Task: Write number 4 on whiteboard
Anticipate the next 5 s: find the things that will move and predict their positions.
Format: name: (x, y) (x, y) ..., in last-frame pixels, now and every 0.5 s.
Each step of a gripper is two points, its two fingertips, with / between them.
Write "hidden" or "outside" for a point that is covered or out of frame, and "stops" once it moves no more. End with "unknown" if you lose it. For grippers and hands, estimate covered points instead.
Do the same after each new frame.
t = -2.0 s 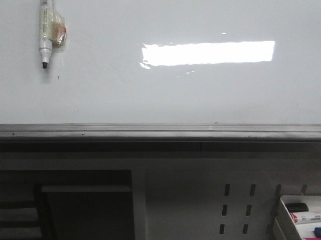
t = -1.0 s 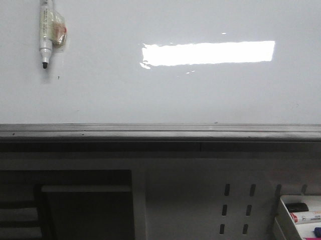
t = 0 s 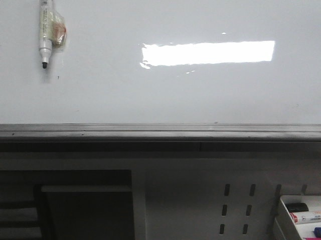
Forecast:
white marker with taped red magnet: (49, 31) (49, 31) (49, 31) (49, 31) (49, 31) (49, 31) (50, 31) (64, 30) (120, 32) (168, 37) (164, 37)
left gripper: outside outside outside outside outside (50, 20)/(26, 35) (61, 32)/(43, 42) (68, 39)/(55, 41) (119, 50)/(105, 47) (166, 58)/(150, 54) (161, 58)/(146, 55)

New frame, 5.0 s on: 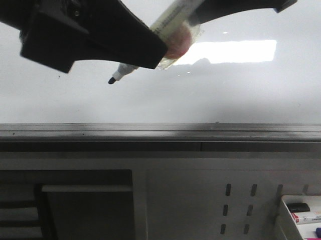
white marker with taped red magnet: (164, 37) (162, 38) (162, 53) (188, 3) (169, 22) (150, 40) (186, 45) (195, 17) (171, 66) (170, 38) (165, 47)
left gripper: (161, 58)/(146, 55) (160, 58)/(145, 55) (163, 38)/(144, 36) outside outside outside outside outside outside outside (164, 53)/(147, 51)
right gripper: (187, 0)/(191, 19) (175, 6)/(190, 20) (176, 20)/(192, 34) outside outside (143, 32)/(155, 36) (190, 30)/(202, 33) (203, 1)/(217, 5) (175, 52)/(188, 54) (181, 14)/(196, 23) (176, 21)/(192, 30)

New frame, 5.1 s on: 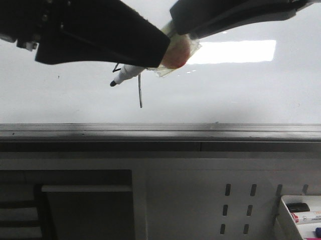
white marker with taped red magnet: (164, 49) (163, 53) (147, 51) (72, 23) (22, 6) (77, 30) (79, 29) (72, 32) stops
left gripper: (164, 53)/(147, 51) (160, 61)/(146, 58) (157, 68)/(144, 64) outside outside (82, 35)/(68, 35) (84, 34)/(70, 35) (84, 23)/(45, 28) outside outside outside

